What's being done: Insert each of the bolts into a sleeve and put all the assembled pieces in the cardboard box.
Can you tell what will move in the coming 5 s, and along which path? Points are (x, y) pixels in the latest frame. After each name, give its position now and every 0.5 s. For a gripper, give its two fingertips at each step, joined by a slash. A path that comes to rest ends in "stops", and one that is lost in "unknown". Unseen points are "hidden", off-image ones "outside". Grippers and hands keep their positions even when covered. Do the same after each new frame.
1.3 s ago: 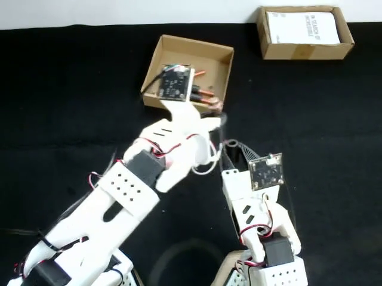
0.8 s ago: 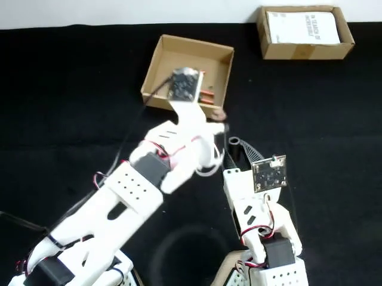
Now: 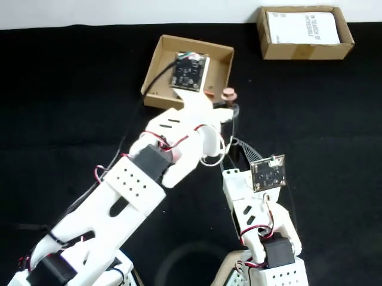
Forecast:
copper bolt: (227, 108) (228, 111) (228, 112) (225, 114) (227, 118) (233, 126) (230, 137) (230, 155) (235, 130) (236, 99) (219, 58)
black sleeve: (234, 150) (234, 150) (234, 151) (234, 151) (234, 151) (236, 151) (233, 151) (230, 153) (236, 128) (240, 108) hidden
left gripper: (223, 105)/(235, 107) (224, 107)/(236, 109) (223, 108)/(236, 110) (221, 109)/(233, 111) (223, 114)/(235, 116) (230, 123)/(241, 125) (226, 133)/(238, 135) (218, 147)/(238, 162) (152, 128)/(169, 134) (96, 119)/(110, 118) (85, 145)/(96, 143)
right gripper: (226, 148)/(240, 142) (226, 149)/(240, 143) (226, 149)/(240, 143) (226, 149)/(240, 143) (227, 149)/(241, 144) (229, 150)/(243, 144) (226, 150)/(241, 144) (224, 151)/(238, 145) (227, 125)/(243, 123) (227, 94)/(244, 93) (213, 58)/(222, 50)

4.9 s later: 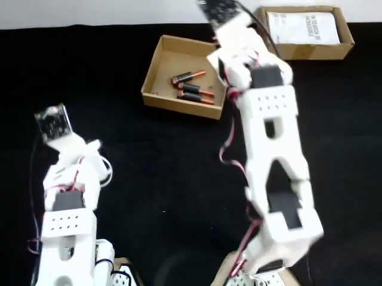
copper bolt: (223, 51) (204, 83) (195, 97) stops
left gripper: (85, 144)/(97, 142) (82, 150)/(92, 148) (81, 152)/(91, 149) (84, 154)/(93, 151) (88, 157)/(98, 155) (93, 160)/(103, 159) (88, 161)/(97, 159) (83, 161)/(92, 159) (80, 165)/(88, 163) (84, 180)/(93, 180) (90, 195)/(101, 196)
right gripper: (217, 51)/(227, 44) (197, 86)/(203, 76) (189, 101)/(193, 90) (206, 87)/(211, 79) (233, 63)/(242, 59) (260, 39)/(272, 39) (253, 87)/(263, 87) (247, 134)/(255, 134) (241, 175)/(247, 175) (238, 186)/(245, 185) (239, 198)/(246, 197)

